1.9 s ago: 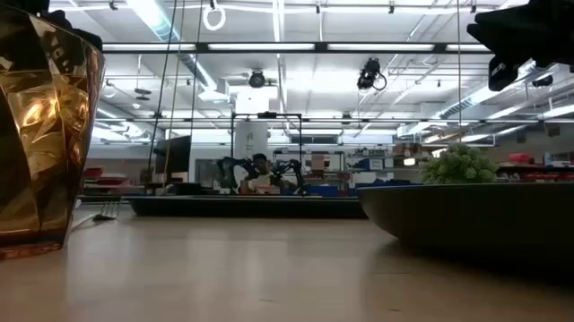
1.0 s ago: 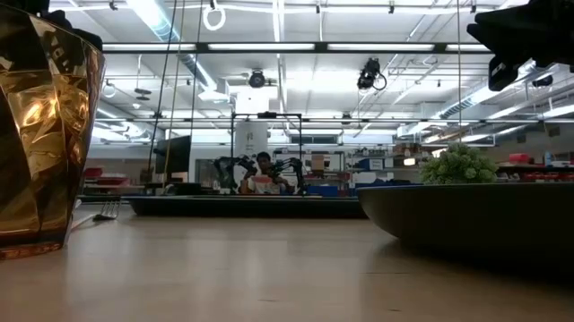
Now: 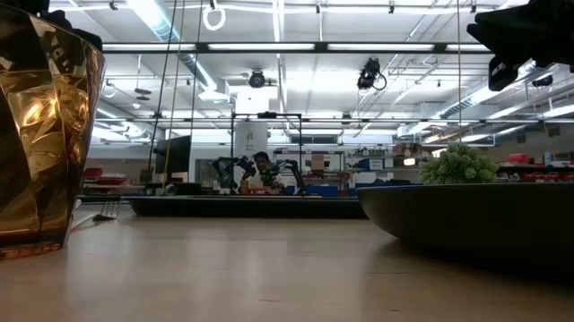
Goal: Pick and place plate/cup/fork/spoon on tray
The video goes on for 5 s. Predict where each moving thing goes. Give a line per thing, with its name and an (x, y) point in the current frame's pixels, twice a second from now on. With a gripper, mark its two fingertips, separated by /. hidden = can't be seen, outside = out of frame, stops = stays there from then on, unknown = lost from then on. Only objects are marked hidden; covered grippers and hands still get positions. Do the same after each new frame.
amber faceted cup: (36, 134) (36, 134) (36, 134) (36, 134) (36, 134) (36, 134) (36, 134) (36, 134) (36, 134) (41, 136) (72, 136)
robot's left gripper: (60, 17)/outside (67, 20)/outside (90, 52)/(59, 21) (62, 54)/(29, 10) (72, 22)/outside (47, 5)/outside (66, 62)/(69, 22) (53, 91)/(36, 59) (45, 113)/(32, 95) (46, 109)/(44, 104) (81, 109)/(81, 108)
robot's right gripper: (472, 21)/(466, 29) (472, 17)/(466, 25) outside outside outside/(461, 5) (455, 15)/(454, 19) stops

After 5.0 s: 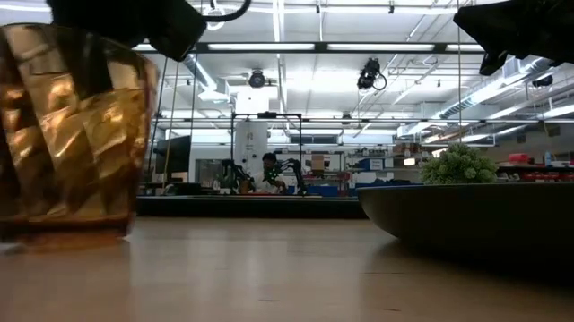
amber faceted cup: (72, 136) (251, 89) (312, 123) (314, 140) (317, 158) (318, 173) (318, 173) (320, 173) (324, 173) (331, 174) (337, 175)
robot's left gripper: (81, 109)/(81, 108) (228, 86)/(229, 85) (289, 115)/(290, 115) (298, 157)/(299, 157) (301, 156)/(310, 153) (293, 117)/(294, 113) (284, 176)/(276, 181) (300, 189)/(296, 193) (307, 189)/(305, 191) (321, 187)/(320, 189) (331, 182)/(330, 184)

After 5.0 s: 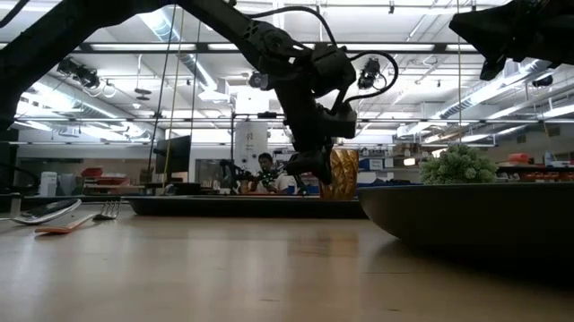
amber faceted cup: (337, 175) (339, 176) (340, 177) (342, 177) (343, 177) (345, 177) stops
robot's left gripper: (331, 182)/(330, 184) (330, 181)/(329, 183) (331, 180)/(331, 181) (329, 180)/(329, 180) (334, 175)/(334, 175) (329, 183)/(329, 183) (328, 188)/(328, 189) (332, 172)/(332, 172) (334, 172)/(334, 172) (326, 179)/(326, 179) (319, 153)/(319, 153)

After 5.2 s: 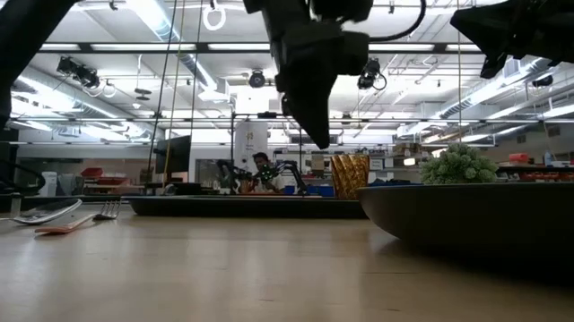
dark round plate: (498, 222) (498, 222) (495, 222) (493, 222) (492, 222) (464, 228) (448, 177) (373, 172) (330, 174) (331, 187) (333, 194)
robot's left gripper: (323, 149)/(324, 147) (329, 192)/(347, 178) (355, 192)/(374, 178) (363, 206)/(381, 195) (364, 205)/(379, 198) (373, 200)/(373, 200) (356, 171)/(357, 171) (297, 146)/(298, 146) (280, 161)/(280, 160) (282, 176)/(283, 176) (271, 172)/(279, 170)

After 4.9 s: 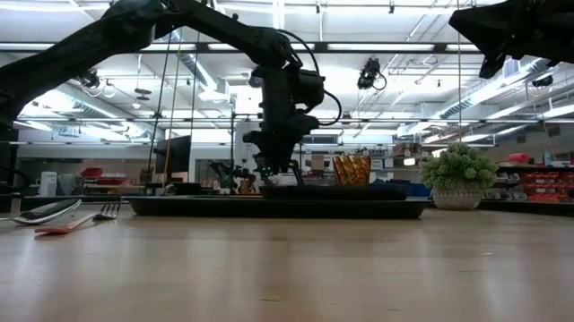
robot's left gripper: (276, 174)/(284, 173) (261, 141)/(260, 141) (219, 108)/(214, 106) (127, 137)/(133, 134) (93, 168)/(112, 164) (92, 197)/(112, 197) (83, 200)/(103, 201) (63, 216)/(84, 218) (70, 219)/(90, 221) (75, 228)/(83, 229) (77, 225)/(81, 226)
robot's right gripper: (452, 16)/(450, 20) (451, 21)/(449, 25) (451, 23)/(448, 27) (455, 12)/(452, 17) outside/(459, 2) (459, 4)/(456, 8) outside outside stops

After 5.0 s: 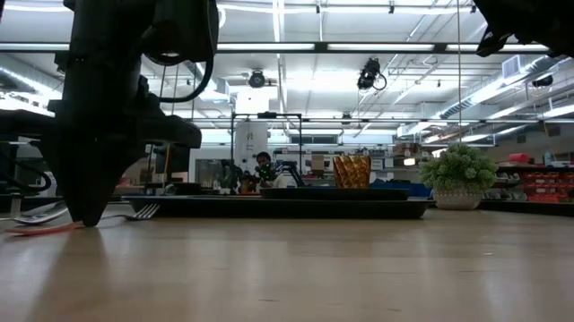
fork with orange handle: (85, 221) (77, 216) (145, 172) (197, 168) (220, 184) (230, 196) (235, 198) (241, 200) (244, 201) hidden hidden
robot's left gripper: (77, 225)/(81, 226) (66, 219)/(71, 219) (140, 175)/(145, 174) (194, 168)/(198, 166) (220, 181)/(223, 180) (229, 195)/(232, 194) (237, 197)/(240, 197) (251, 202)/(253, 201) (247, 206)/(250, 205) (247, 196)/(259, 190) (228, 152)/(241, 144)

